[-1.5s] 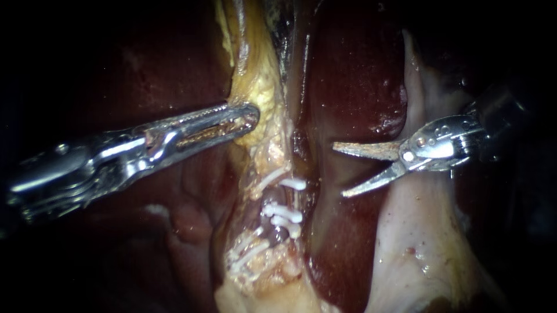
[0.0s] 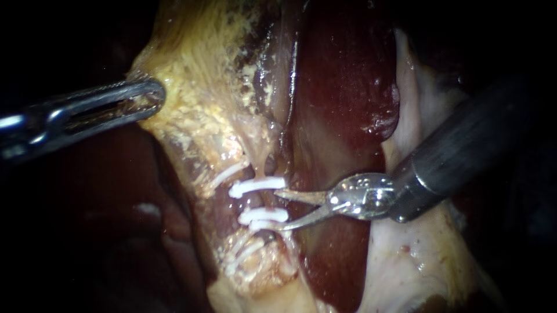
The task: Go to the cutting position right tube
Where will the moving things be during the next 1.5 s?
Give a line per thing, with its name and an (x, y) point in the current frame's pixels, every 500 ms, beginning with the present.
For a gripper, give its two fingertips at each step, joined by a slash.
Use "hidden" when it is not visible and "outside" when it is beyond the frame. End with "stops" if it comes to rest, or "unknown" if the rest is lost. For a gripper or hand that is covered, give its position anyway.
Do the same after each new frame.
right gripper: (274, 193)/(282, 229) (254, 193)/(257, 229) (239, 196)/(247, 232) (228, 200)/(235, 234)

